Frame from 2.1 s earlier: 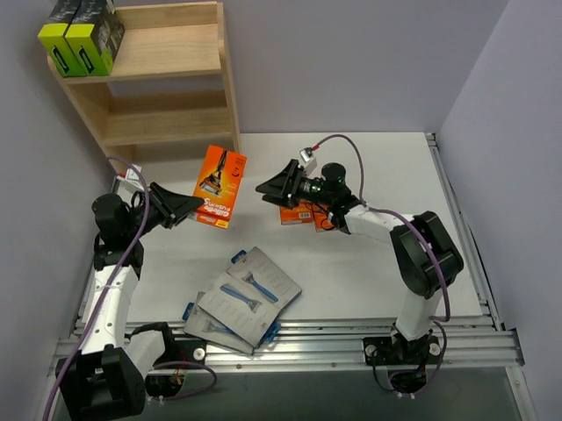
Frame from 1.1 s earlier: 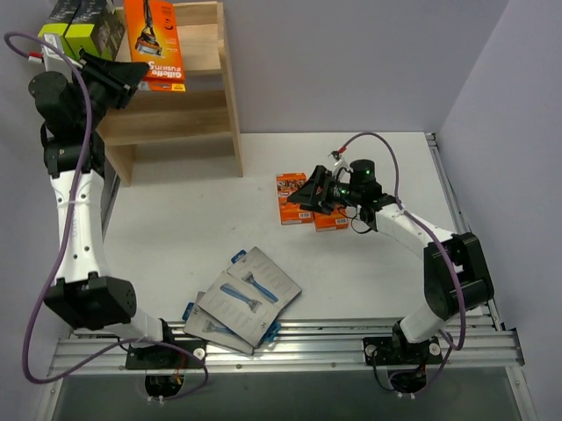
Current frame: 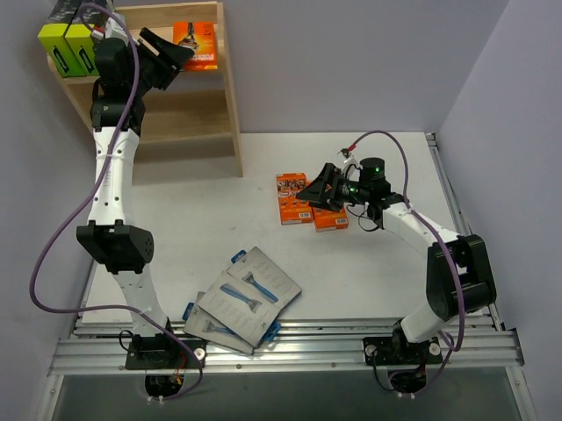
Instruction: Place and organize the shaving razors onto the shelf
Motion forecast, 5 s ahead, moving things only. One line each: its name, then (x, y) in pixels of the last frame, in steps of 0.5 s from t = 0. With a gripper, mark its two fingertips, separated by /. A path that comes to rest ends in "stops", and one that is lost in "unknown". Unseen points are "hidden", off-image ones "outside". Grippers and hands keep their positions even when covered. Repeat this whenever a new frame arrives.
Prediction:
robot's left gripper: (180, 64)/(191, 50) (180, 65)/(195, 50) (169, 61)/(194, 48) (173, 63)/(201, 53) (179, 55)/(205, 46) (179, 50)/(205, 40) (179, 45)/(205, 37) (179, 45)/(205, 39) (179, 48)/(209, 45) (179, 47)/(209, 44) (168, 43)/(198, 40)
robot's right gripper: (297, 196)/(309, 203) (298, 200)/(309, 207) (297, 200)/(309, 208) (297, 202)/(309, 210) (299, 202)/(311, 210) (301, 204)/(313, 212) (301, 203)/(313, 213) (301, 204)/(314, 214) stops

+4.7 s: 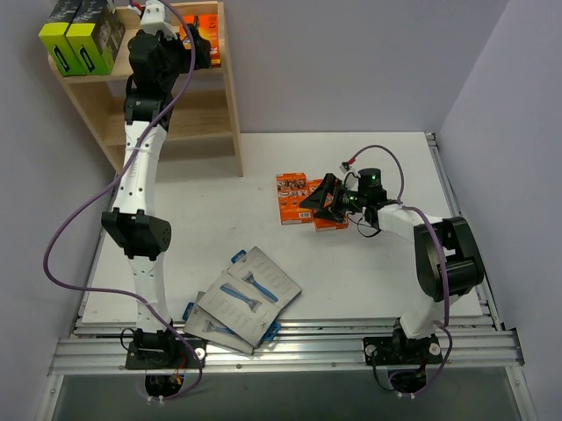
orange Gillette razor box: (328, 204) (328, 204) (328, 204) (328, 204) (328, 204) (323, 204) (315, 204) stops
orange Gillette razor box: (293, 198) (293, 198) (293, 198) (293, 198) (293, 198) (289, 197) (283, 195) stops
robot's left gripper: (178, 45)/(207, 42) (163, 42)/(193, 38) (150, 45)/(182, 41) (162, 124)/(190, 120) (194, 178)/(222, 180) (202, 189)/(229, 191) (203, 192)/(230, 194) (204, 195)/(231, 197) (235, 211)/(260, 216) (256, 213)/(282, 219) (264, 207)/(289, 214)
robot's right gripper: (301, 205)/(314, 215) (299, 207)/(314, 216) (302, 214)/(319, 223) (317, 206)/(339, 214) (328, 212)/(354, 217) (335, 218)/(338, 219) (327, 219)/(329, 220) (306, 186)/(321, 188) (325, 179)/(340, 185) (324, 176)/(335, 183) (321, 175)/(329, 183)

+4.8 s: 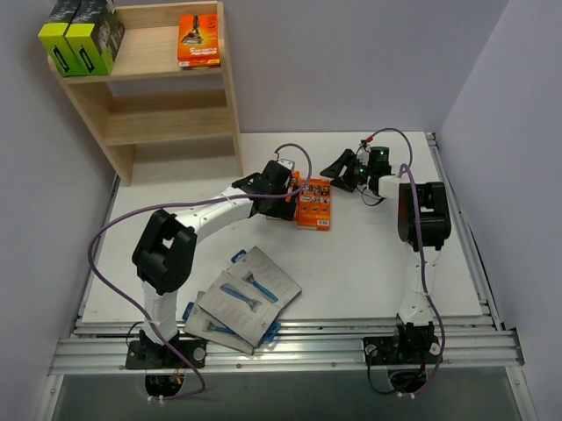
orange Gillette razor box: (314, 204) (313, 204) (312, 205) (311, 209) (309, 214) (304, 229) (302, 239) (302, 243) stops
orange Gillette razor box: (283, 195) (282, 195) (281, 195) (276, 197) (272, 199) stops
robot's left gripper: (263, 208)/(288, 215) (264, 212)/(288, 219) (264, 212)/(288, 220) (263, 213)/(287, 221) (256, 219)/(281, 226) (248, 202)/(275, 207) (260, 200)/(281, 207) (259, 226)/(280, 229) (268, 232)/(288, 228) (274, 239)/(294, 233) (284, 239)/(297, 233)
robot's right gripper: (321, 175)/(330, 183) (320, 176)/(326, 184) (322, 181)/(324, 184) (318, 183)/(319, 185) (313, 184)/(314, 186) (311, 187)/(312, 187) (303, 203)/(304, 203) (303, 211)/(314, 211) (304, 215)/(317, 217) (302, 217)/(314, 219) (302, 219)/(311, 221)

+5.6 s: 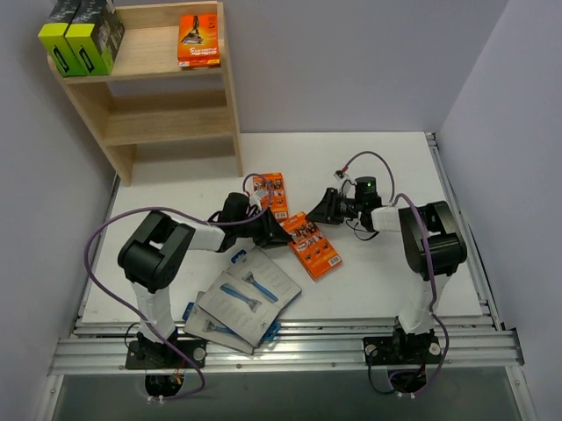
orange Gillette razor box: (311, 246) (302, 239) (296, 231) (293, 227) (283, 230) (271, 237) (271, 236) (262, 232) stops
robot's left gripper: (288, 241)/(292, 238) (282, 228)/(286, 227) (275, 222)/(280, 221) (276, 220)/(280, 220) (292, 210)/(292, 210) (297, 205)/(298, 205) (259, 186)/(275, 191) (245, 193)/(262, 201) (233, 215)/(252, 220) (210, 212)/(231, 211) (216, 234)/(233, 227)
robot's right gripper: (305, 218)/(309, 219) (305, 212)/(307, 212) (302, 206)/(304, 206) (300, 196)/(302, 196) (277, 205)/(278, 205) (267, 218)/(268, 220) (287, 202)/(287, 209) (295, 197)/(294, 204) (307, 188)/(308, 194) (315, 178)/(324, 181) (317, 205)/(326, 208)

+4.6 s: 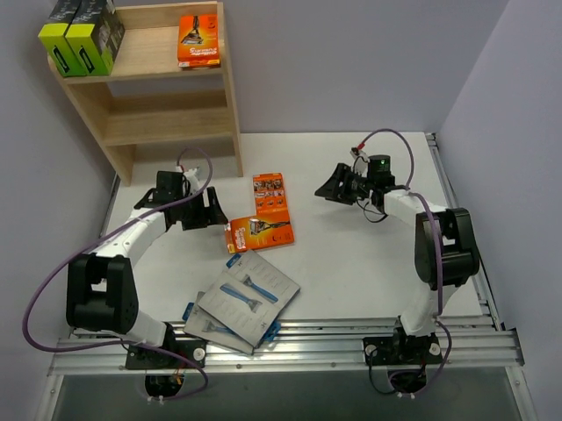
orange Gillette razor box: (259, 231) (259, 231) (260, 231) (248, 212) (229, 179) (209, 146) (206, 135) (203, 136) (197, 133) (183, 126) (193, 125)
robot's left gripper: (208, 225)/(227, 221) (218, 233)/(235, 226) (232, 229)/(246, 222) (236, 224)/(243, 221) (215, 179)/(220, 177) (174, 149)/(176, 145) (171, 148)/(171, 145) (172, 155)/(171, 152) (173, 161)/(174, 158) (169, 160)/(170, 157) (169, 155)/(169, 151)
robot's right gripper: (316, 193)/(325, 197) (316, 204)/(326, 207) (316, 203)/(325, 206) (316, 205)/(325, 208) (313, 202)/(322, 205) (261, 182)/(272, 185) (204, 167)/(213, 170) (197, 164)/(200, 165) (200, 158)/(202, 160) (193, 146)/(195, 148) (208, 123)/(212, 130)

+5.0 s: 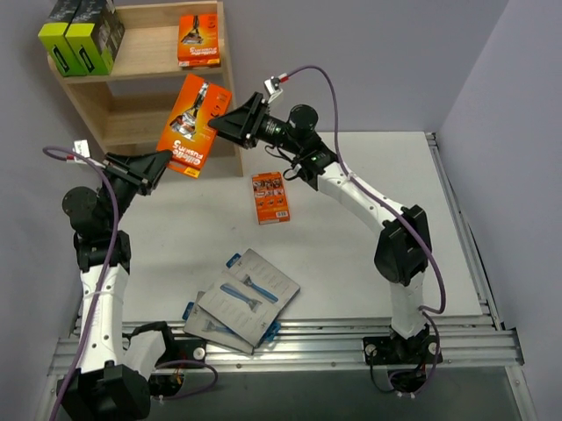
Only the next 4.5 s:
orange Gillette razor box: (193, 125) (164, 91) (136, 66) (126, 53) (143, 54) (150, 52) stops
robot's left gripper: (168, 153)/(168, 150) (140, 125)/(139, 121) (98, 92)/(97, 87) (117, 88)/(117, 82) (131, 85)/(130, 79) (140, 78)/(140, 72) (139, 82)/(141, 56) (136, 83)/(141, 59) (128, 93)/(137, 71) (127, 89)/(136, 71)
robot's right gripper: (210, 123)/(214, 130) (270, 105)/(272, 114) (304, 114)/(305, 124) (323, 119)/(323, 128) (332, 120)/(331, 130) (340, 121)/(339, 131) stops

